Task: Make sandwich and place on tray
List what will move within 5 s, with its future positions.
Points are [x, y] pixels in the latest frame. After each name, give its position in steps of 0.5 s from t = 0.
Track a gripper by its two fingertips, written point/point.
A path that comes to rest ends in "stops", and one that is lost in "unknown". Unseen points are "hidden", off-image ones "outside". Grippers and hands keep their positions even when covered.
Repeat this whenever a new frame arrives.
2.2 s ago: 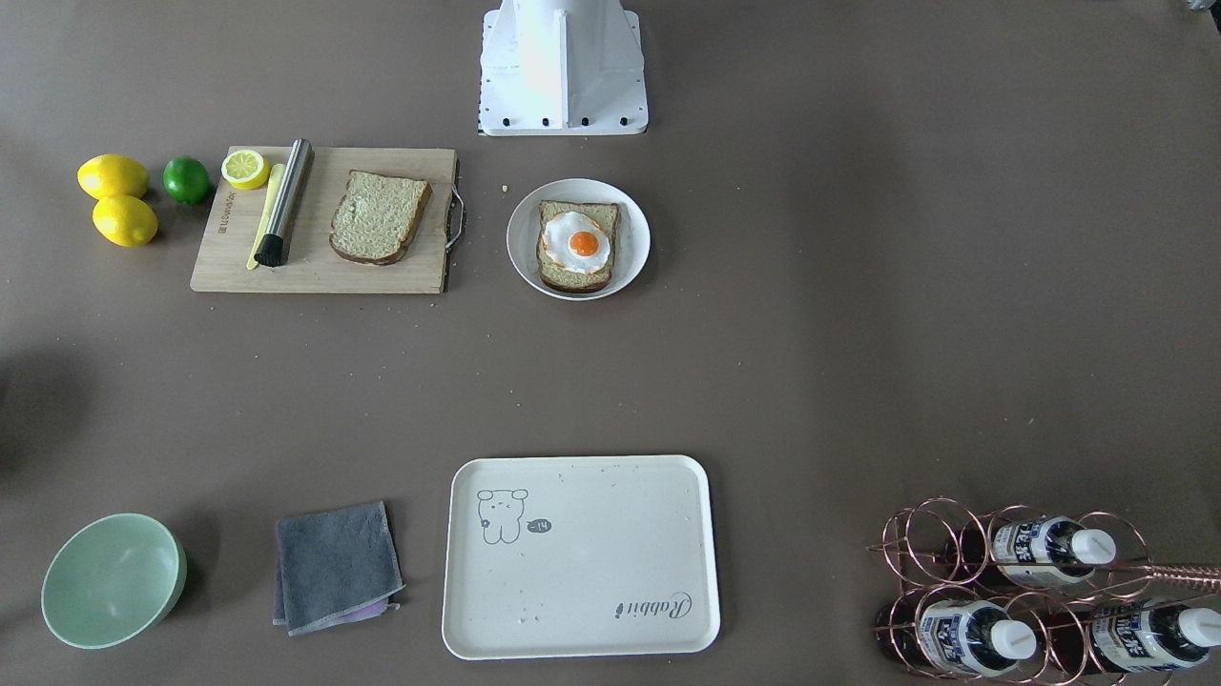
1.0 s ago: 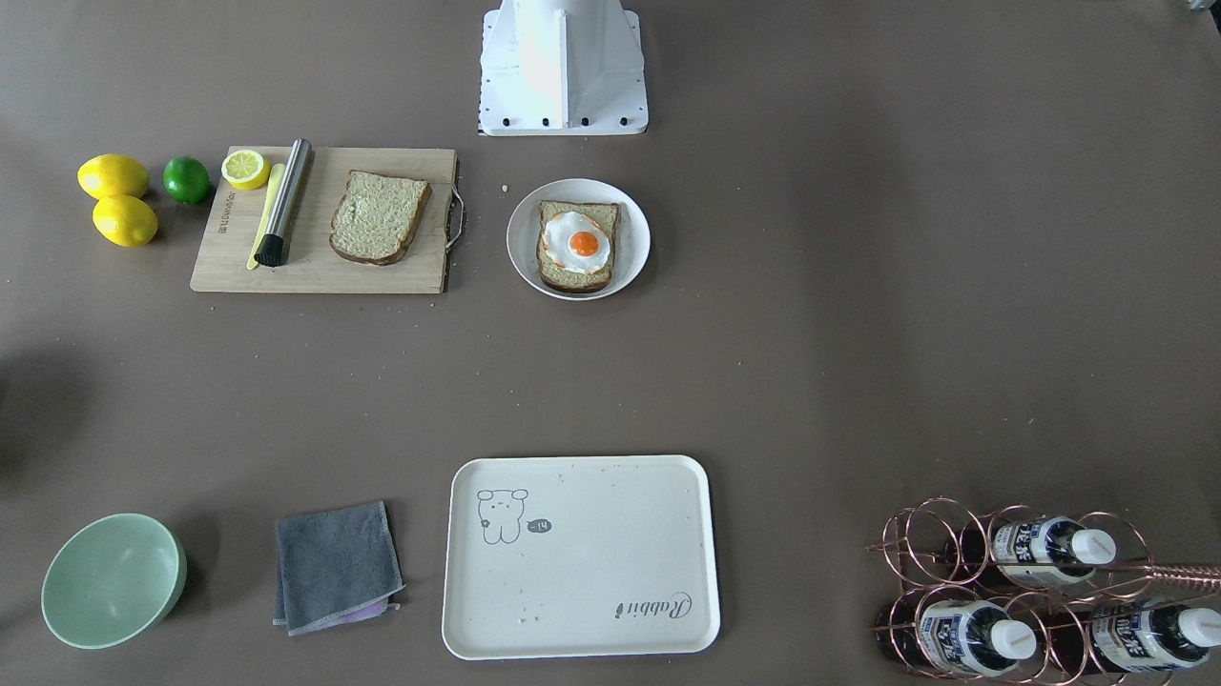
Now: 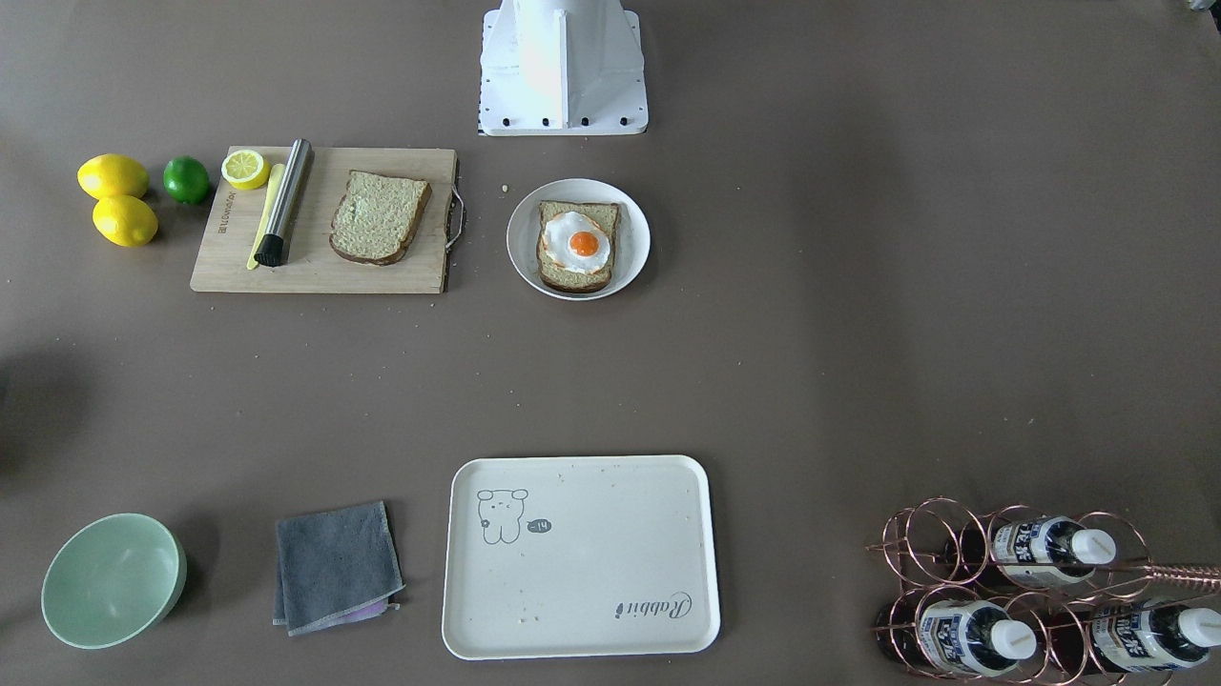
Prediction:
plain bread slice: [380, 217] [380, 217] [380, 217] [380, 217] [380, 217] [379, 217] [378, 216] [377, 216] [384, 214] [421, 209] [458, 204]
robot's left gripper: outside outside outside/[1214, 196] stops
robot's right gripper: outside outside outside [182, 239]/[109, 242] [317, 222]/[254, 220] [352, 243]/[305, 244] [349, 237]/[306, 238] [358, 232]/[317, 233] [357, 230]/[331, 232] [355, 225]/[346, 226] [410, 216]/[401, 218]

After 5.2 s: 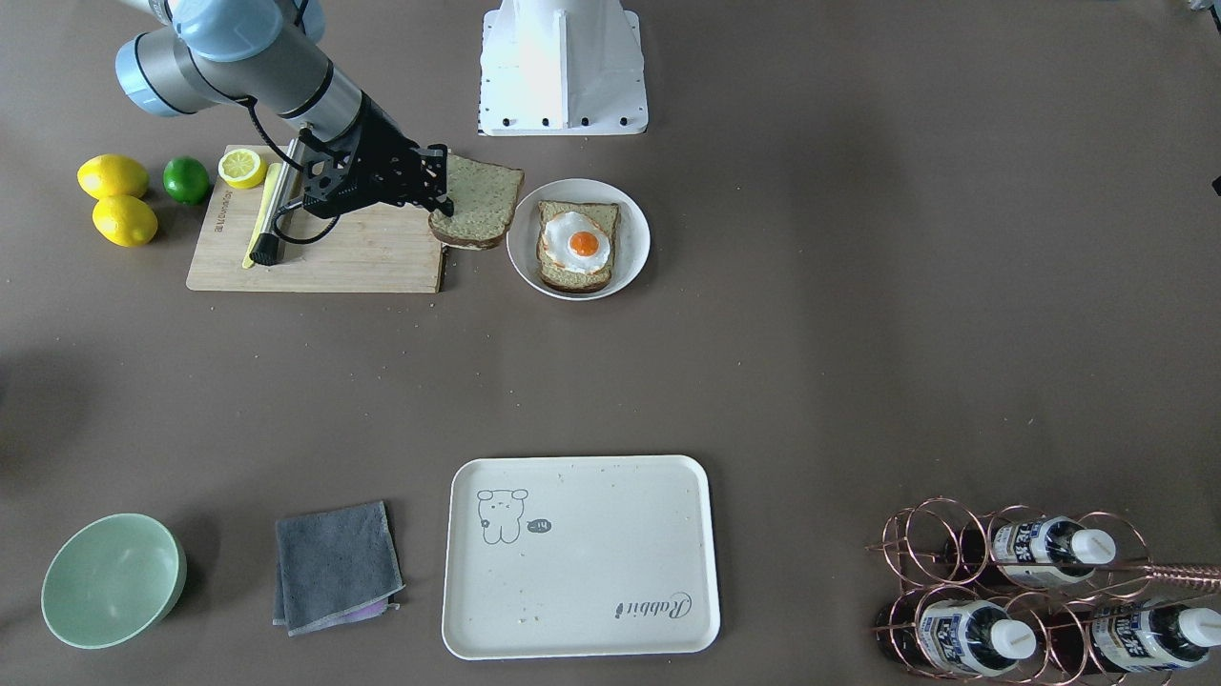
plain bread slice: [475, 202] [527, 215] [579, 227] stops
robot's left gripper: outside/[1208, 199] outside/[1209, 201] outside/[1208, 201] outside/[1208, 201] outside/[1207, 200] outside/[1207, 200] outside/[1206, 200] outside/[1205, 200] outside/[1201, 207] outside/[1173, 216] [1041, 235]/[977, 232]
robot's right gripper: [451, 213]/[445, 215] [525, 223]/[519, 225] [563, 240]/[557, 242] [561, 239]/[555, 241] [573, 237]/[537, 246] [517, 250]/[459, 261] [329, 275]/[268, 287] [99, 270]/[30, 290] outside outside outside

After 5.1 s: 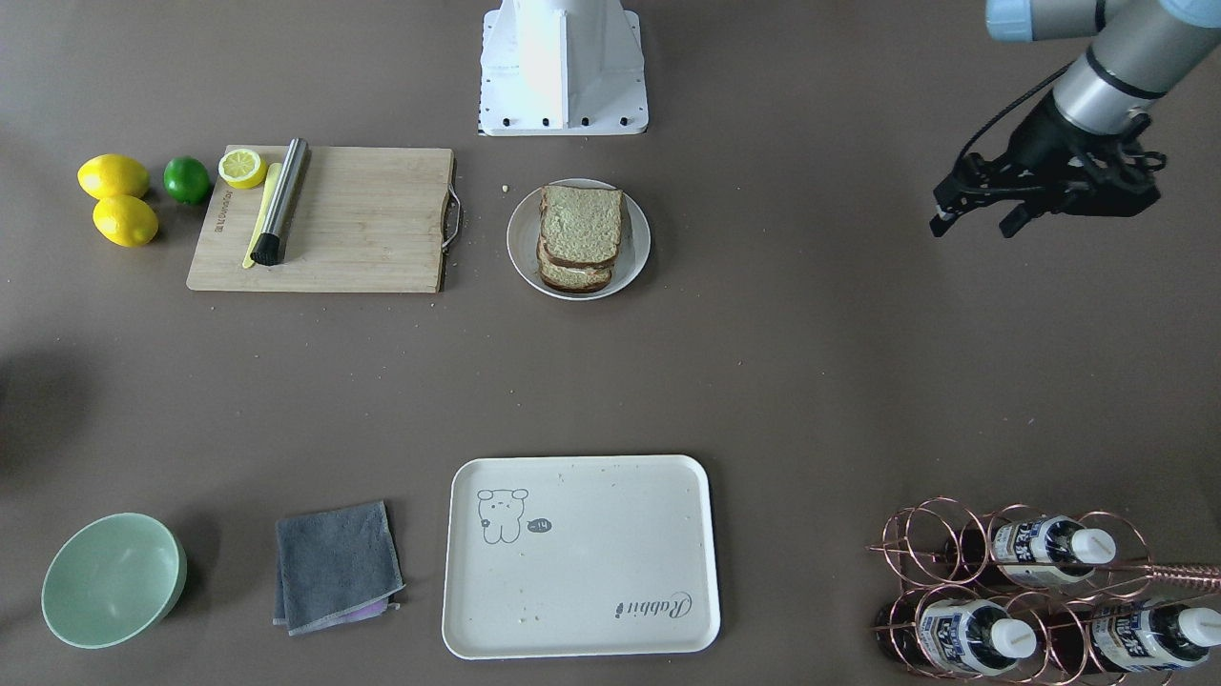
plain bread slice: [582, 225] [582, 225] [582, 225] [582, 225] [582, 229] [583, 264] [583, 300] [585, 357] [587, 443] [589, 528] [589, 551]
white round plate: [578, 240] [578, 240] [578, 240] [578, 240] [578, 244] [581, 281] [584, 318] [588, 375] [592, 459] [596, 542] [597, 564]
bread slice with fried egg: [578, 246] [578, 246] [578, 246] [578, 246] [578, 250] [581, 289] [584, 327] [587, 384] [591, 465] [594, 547] [595, 568]
robot's left gripper: [1004, 238]/[940, 236] [769, 245]/[708, 241] [683, 251]/[631, 246] [651, 252]/[620, 249] [651, 254]/[627, 253] [636, 254]/[635, 254] [641, 276]/[640, 276] [669, 392]/[667, 392] [680, 512]/[678, 512] [676, 547]/[674, 547] [710, 510]/[654, 514]

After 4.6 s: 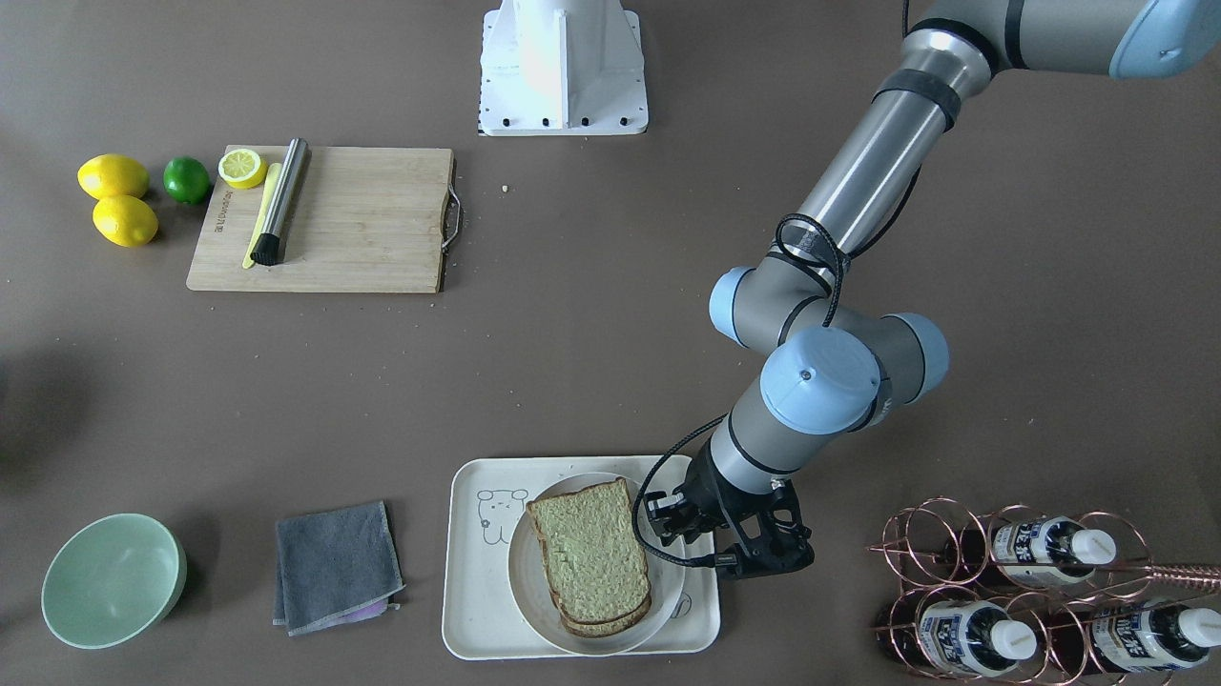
robot's left gripper: [674, 545]/[666, 545] [727, 488]/[664, 492] [860, 389]/[786, 383] [1091, 304]/[1006, 286] outside/[1212, 207] outside outside outside outside stops

